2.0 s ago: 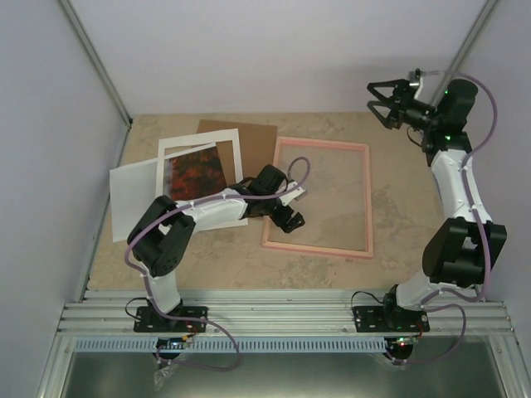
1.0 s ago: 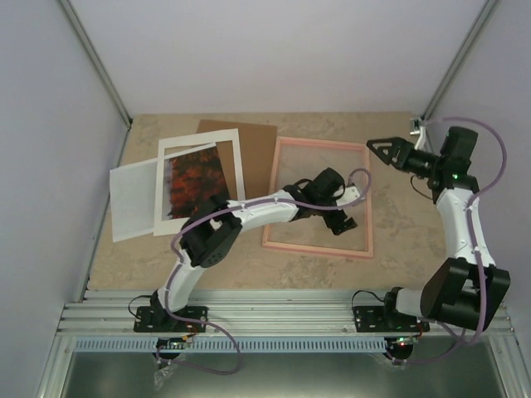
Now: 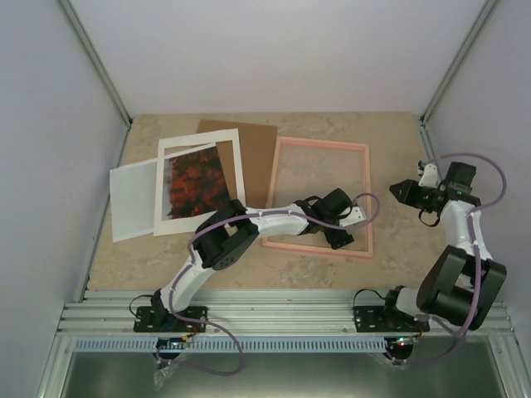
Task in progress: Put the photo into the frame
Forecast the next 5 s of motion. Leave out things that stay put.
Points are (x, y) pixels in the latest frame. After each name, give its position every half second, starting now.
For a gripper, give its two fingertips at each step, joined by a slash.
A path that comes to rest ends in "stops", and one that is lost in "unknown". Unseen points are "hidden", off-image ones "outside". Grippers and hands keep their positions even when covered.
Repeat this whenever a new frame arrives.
pink wooden picture frame: (320, 196) (320, 196) (320, 196) (320, 196) (320, 197) (319, 200) (319, 203) (319, 205) (319, 204) (319, 202) (314, 180)
robot's left gripper: (340, 217)/(351, 241) (302, 172)/(322, 189) (267, 171)/(281, 173) (266, 178)/(276, 179) (270, 182)/(277, 182) (271, 182)/(275, 182) (273, 180)/(277, 180) (280, 171)/(280, 171) (271, 182)/(281, 183) (275, 184)/(277, 185) (268, 173)/(271, 172)
robot's right gripper: (391, 188)/(396, 189) (380, 190)/(387, 191) (374, 188)/(383, 191) (371, 192)/(381, 195) (371, 192)/(380, 195) (371, 192)/(384, 199) (368, 193)/(379, 201) (367, 194)/(373, 200) (373, 196)/(382, 203) (381, 195)/(392, 204) (389, 190)/(397, 200)

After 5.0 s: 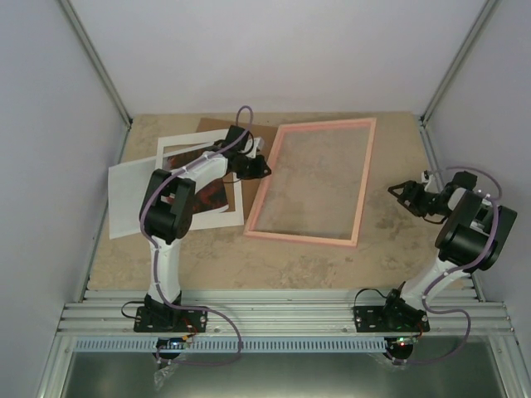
pink wooden picture frame: (314, 180) (322, 175) (289, 177) (239, 184) (228, 187) (230, 187) (231, 187) (224, 187) stops
robot's left gripper: (267, 173)/(270, 173) (280, 173)/(282, 172) (245, 170)/(248, 169) (187, 173)/(191, 173) (219, 156)/(235, 162) (277, 179)/(295, 188) (287, 170)/(309, 181) (280, 173)/(305, 180) (280, 174)/(303, 180) (288, 176)/(310, 180) (290, 176)/(312, 180)
robot's right gripper: (390, 189)/(398, 199) (370, 186)/(377, 197) (374, 192)/(386, 200) (377, 198)/(391, 206) (372, 196)/(384, 205) (371, 195)/(383, 205) (371, 193)/(383, 205) (370, 192)/(383, 206) (356, 185)/(366, 197) (343, 179)/(350, 193) (332, 182)/(341, 193)

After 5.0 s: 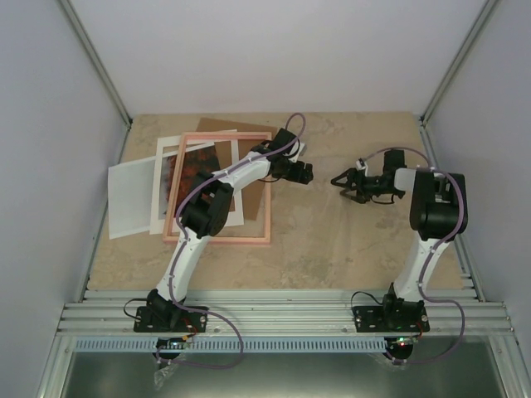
pink wooden picture frame: (222, 187) (222, 187) (222, 187) (222, 187) (222, 187) (222, 187) (223, 189) (244, 186) (278, 209) (285, 223) (285, 223)
clear plastic sheet: (314, 200) (319, 193) (323, 186) (319, 171) (275, 135) (230, 99) (221, 99) (228, 99) (254, 108) (270, 121) (294, 137)
robot's left gripper: (290, 176)/(312, 180) (289, 176)/(309, 177) (286, 168)/(300, 169) (300, 162)/(300, 162) (239, 109)/(239, 109) (205, 94)/(205, 94) (202, 97)/(202, 97) (207, 95)/(207, 95) (242, 103)/(242, 103) (264, 115)/(264, 115) (279, 129)/(279, 129)
robot's right gripper: (332, 182)/(341, 193) (351, 180)/(355, 184) (354, 170)/(355, 171) (358, 153)/(360, 153) (359, 142)/(374, 148) (276, 167)/(292, 168) (259, 176)/(272, 175) (281, 175)/(285, 175) (325, 197)/(329, 197) (348, 179)/(366, 178) (349, 154)/(353, 151)

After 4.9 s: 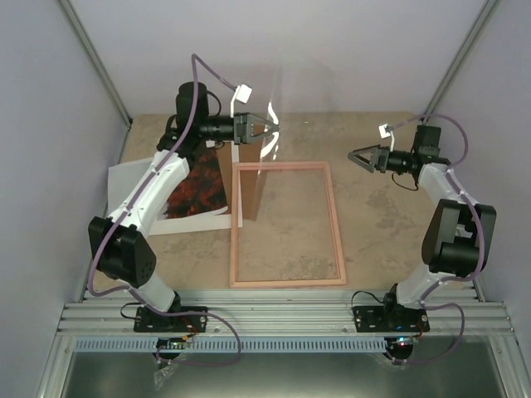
clear plastic sheet: (292, 136) (304, 149) (293, 182) (286, 210) (284, 218) (284, 222) stops
robot's left gripper: (278, 128)/(278, 128) (275, 133)/(275, 133) (249, 170)/(249, 170) (242, 197)/(242, 197) (238, 201)/(238, 201) (239, 207)/(239, 207) (229, 209)/(245, 203) (218, 203)/(234, 195) stops
robot's right gripper: (349, 155)/(354, 153) (348, 144)/(348, 144) (342, 174)/(342, 174) (324, 198)/(324, 199) (319, 194)/(319, 194) (320, 201)/(320, 201) (321, 208)/(321, 208) (321, 207)/(321, 207) (323, 207)/(324, 208) stops

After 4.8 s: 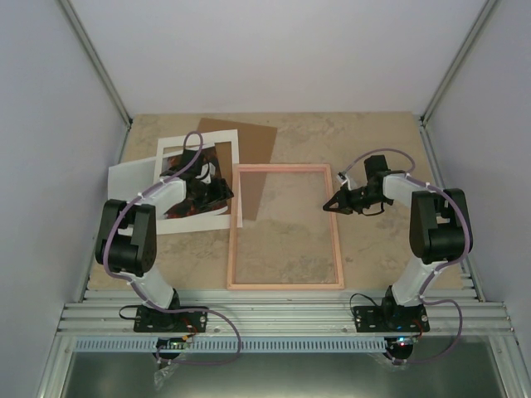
pink wooden picture frame: (284, 226) (284, 226) (284, 226) (284, 226) (286, 224) (303, 218) (319, 211) (330, 206) stops
clear plastic sheet: (284, 226) (284, 226) (284, 226) (284, 226) (286, 224) (303, 218) (319, 211) (330, 206) stops
robot's left gripper: (216, 203)/(233, 195) (217, 202)/(233, 194) (217, 202)/(233, 194) (218, 201)/(234, 194) (218, 201)/(233, 194) (217, 200)/(233, 193) (212, 174)/(230, 170) (203, 181)/(224, 188) (211, 188)/(230, 197) (222, 183)/(242, 187) (231, 192)/(250, 193)
robot's right gripper: (324, 208)/(325, 208) (326, 209)/(326, 209) (325, 208)/(325, 208) (321, 204)/(332, 208) (329, 203)/(339, 204) (328, 202)/(335, 203) (357, 194)/(361, 194) (369, 181)/(385, 183) (362, 157)/(382, 158) (356, 115)/(374, 115) (357, 93)/(367, 103)

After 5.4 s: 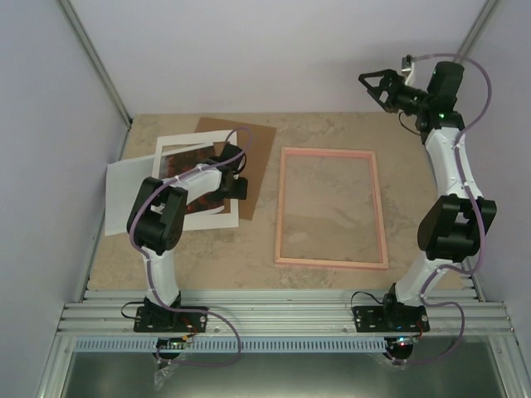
white mat border: (194, 181) (195, 181) (197, 181) (198, 181) (217, 175) (237, 171) (255, 168) (281, 178) (306, 189) (322, 197) (329, 201)
robot's left gripper: (226, 193)/(242, 194) (227, 193)/(235, 193) (229, 192)/(234, 192) (229, 195)/(234, 195) (257, 187)/(262, 187) (281, 185)/(286, 185) (282, 180)/(290, 180) (232, 153)/(260, 154) (230, 164)/(254, 167) (237, 168)/(259, 168) (238, 171)/(259, 170)
robot's right gripper: (360, 78)/(368, 90) (352, 73)/(360, 85) (353, 71)/(361, 82) (348, 76)/(356, 87) (327, 144)/(337, 154) (296, 153)/(304, 159) (287, 160)/(287, 160) (309, 168)/(309, 169) (346, 185)/(346, 185) (375, 199)/(376, 199) (374, 199)/(375, 199)

